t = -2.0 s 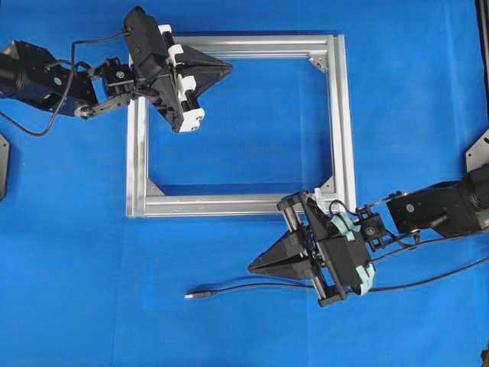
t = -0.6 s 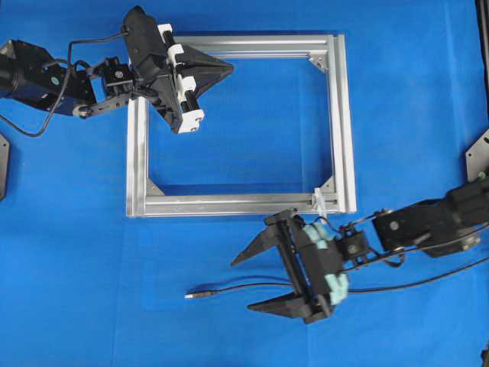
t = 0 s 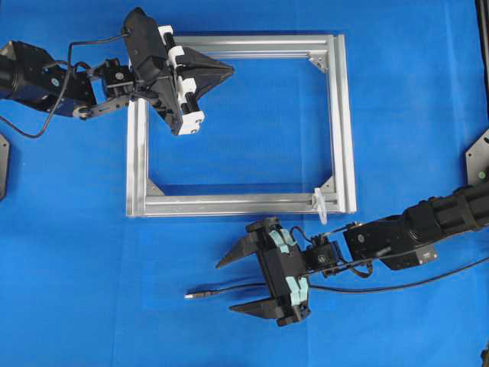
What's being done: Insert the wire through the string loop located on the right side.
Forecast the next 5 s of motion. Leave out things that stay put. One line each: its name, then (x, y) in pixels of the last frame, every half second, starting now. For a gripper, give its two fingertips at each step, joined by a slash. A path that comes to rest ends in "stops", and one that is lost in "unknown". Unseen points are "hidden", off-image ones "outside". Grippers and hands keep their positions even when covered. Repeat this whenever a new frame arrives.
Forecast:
black wire with plug: (333, 289) (332, 283) (331, 280) (330, 279) (330, 279) (332, 278) (346, 271) (386, 255) (413, 234) (409, 214) (406, 202)
robot's left gripper: (228, 71)/(229, 74) (228, 72)/(229, 75) (228, 72)/(229, 75) (228, 72)/(230, 75) (228, 72)/(229, 75) (228, 73)/(230, 76) (229, 75)/(230, 79) (230, 80)/(231, 83) (230, 80)/(231, 84) (231, 82)/(232, 85) (232, 85)/(233, 88)
robot's right gripper: (224, 312)/(213, 268) (220, 290)/(220, 288) (219, 291)/(219, 290) (221, 289)/(220, 288) (221, 290)/(221, 288) (221, 289)/(221, 288) (245, 284)/(245, 283) (344, 264)/(344, 263) (393, 243)/(392, 242) (379, 212)/(379, 211) (375, 207)/(375, 206)

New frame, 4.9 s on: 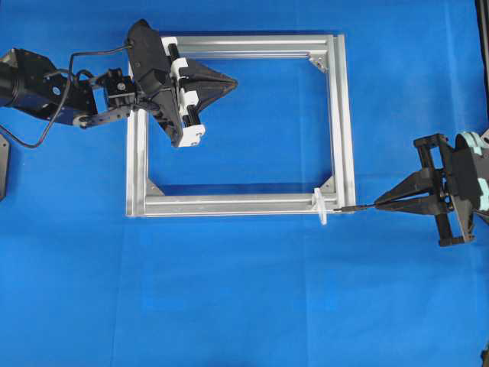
black wire with plug: (406, 202) (405, 202) (404, 202) (400, 204) (393, 208) (384, 212) (379, 214) stops
robot's left gripper: (232, 85)/(233, 88) (232, 85)/(232, 88) (232, 85)/(233, 88) (232, 86)/(233, 89) (232, 86)/(233, 89) (232, 88)/(233, 91) (233, 92)/(234, 95) (239, 166)/(239, 170) (229, 233)/(229, 237) (260, 225)/(260, 229) (314, 227)/(313, 231)
robot's right gripper: (376, 208)/(376, 206) (374, 208)/(374, 206) (374, 208)/(374, 207) (374, 208)/(374, 206) (356, 211)/(356, 210) (320, 218)/(320, 217) stops

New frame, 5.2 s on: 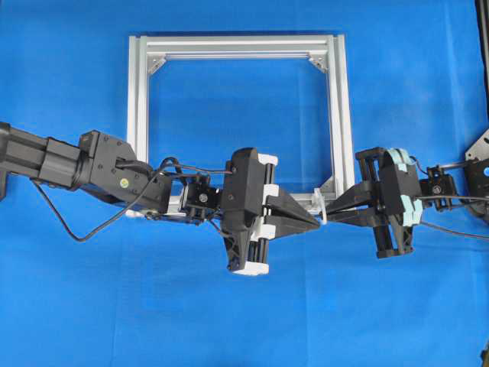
black wire with plug: (379, 214) (379, 214) (379, 214) (379, 214) (379, 214) (379, 215) (379, 216) (377, 217) (357, 222) (333, 221) (314, 216)
robot's left gripper: (314, 226)/(314, 230) (312, 221)/(309, 250) (312, 207)/(307, 260) (305, 206)/(301, 254) (302, 206)/(299, 254) (302, 222)/(301, 234) (303, 220)/(302, 228) (303, 218)/(303, 226) (265, 212)/(264, 219) (176, 201)/(176, 209) (121, 195)/(120, 203)
robot's right gripper: (319, 218)/(319, 217) (319, 218)/(319, 216) (319, 218)/(319, 217) (319, 218)/(319, 217) (319, 218)/(319, 217) (319, 220)/(319, 218) (319, 220)/(319, 218) (323, 236)/(318, 200) (335, 245)/(326, 194) stops

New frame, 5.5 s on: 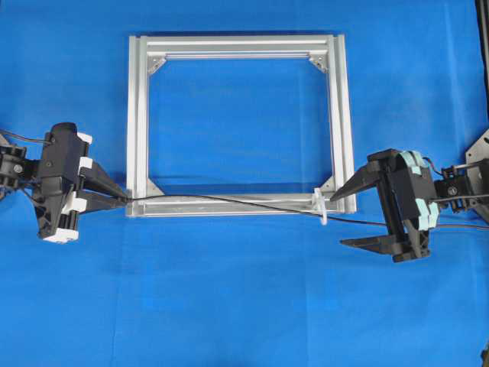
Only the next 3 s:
black wire with plug: (295, 212) (308, 207) stops
robot's left gripper: (119, 195)/(118, 203) (119, 180)/(114, 219) (122, 172)/(114, 215) stops
robot's right gripper: (337, 248)/(328, 198) (338, 248)/(329, 197) (346, 248)/(335, 194) stops

